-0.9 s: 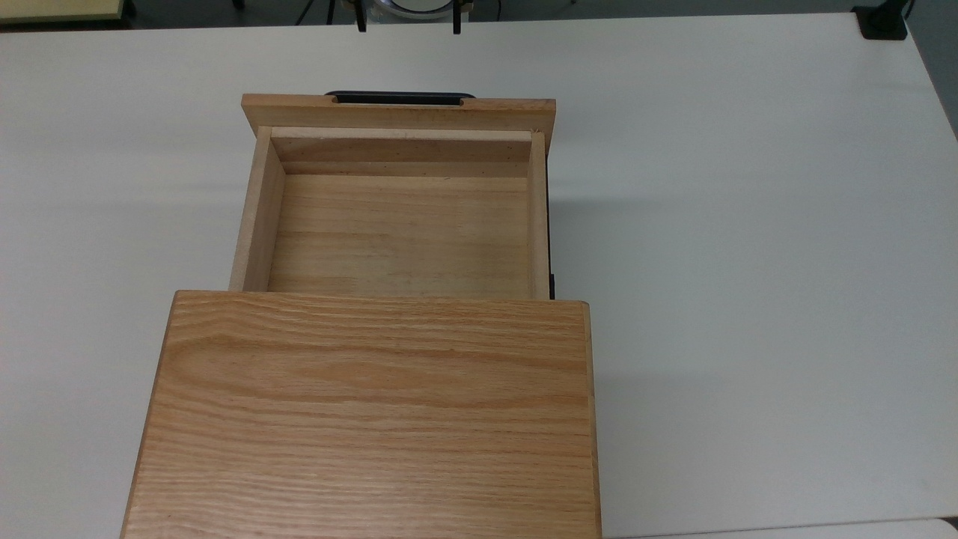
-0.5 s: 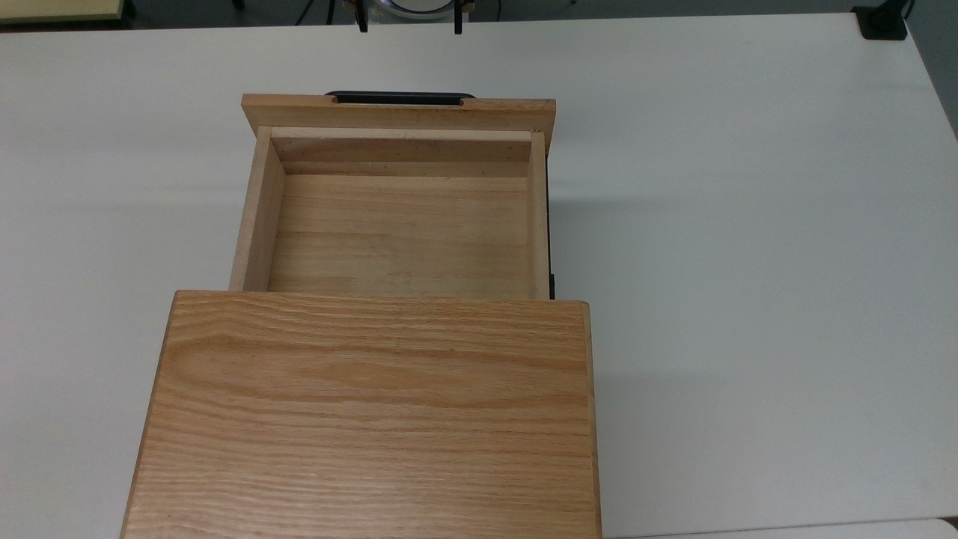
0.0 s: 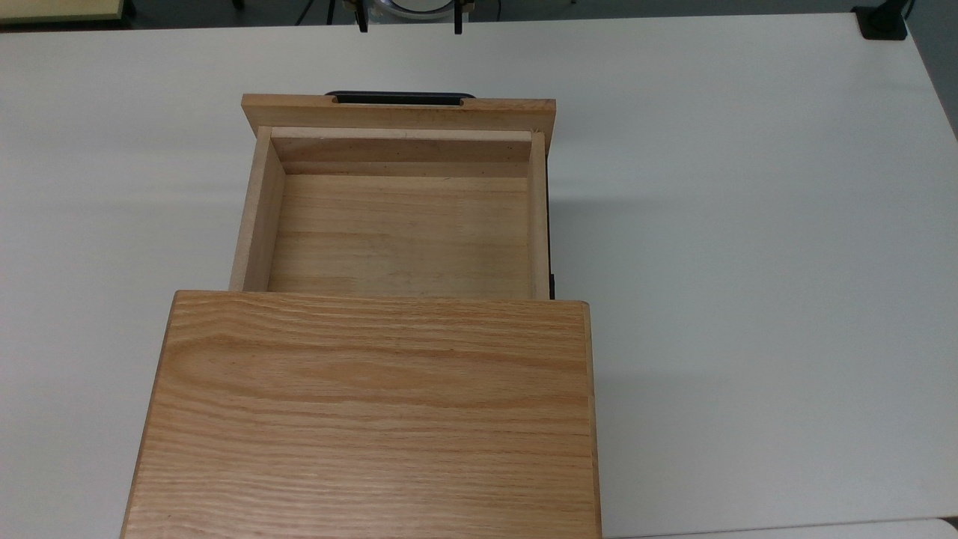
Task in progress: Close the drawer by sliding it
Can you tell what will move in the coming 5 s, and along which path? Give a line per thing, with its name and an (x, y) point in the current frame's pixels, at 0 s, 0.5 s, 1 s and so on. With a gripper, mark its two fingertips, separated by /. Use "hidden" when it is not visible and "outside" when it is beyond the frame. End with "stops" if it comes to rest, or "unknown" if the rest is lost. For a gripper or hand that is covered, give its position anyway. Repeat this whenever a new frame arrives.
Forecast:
wooden drawer with black handle: (397, 214) (397, 214) (397, 214) (397, 214) (394, 247) (386, 334) (381, 391) (379, 417) stops
gripper: (369, 28)/(455, 30) (369, 29)/(455, 30) (379, 47)/(441, 41) (411, 79)/(413, 80) (410, 138)/(411, 138) (385, 211)/(385, 211) (361, 264)/(362, 264) (360, 288)/(360, 288) (369, 202)/(370, 203) (378, 34)/(422, 47) (385, 14)/(469, 28)

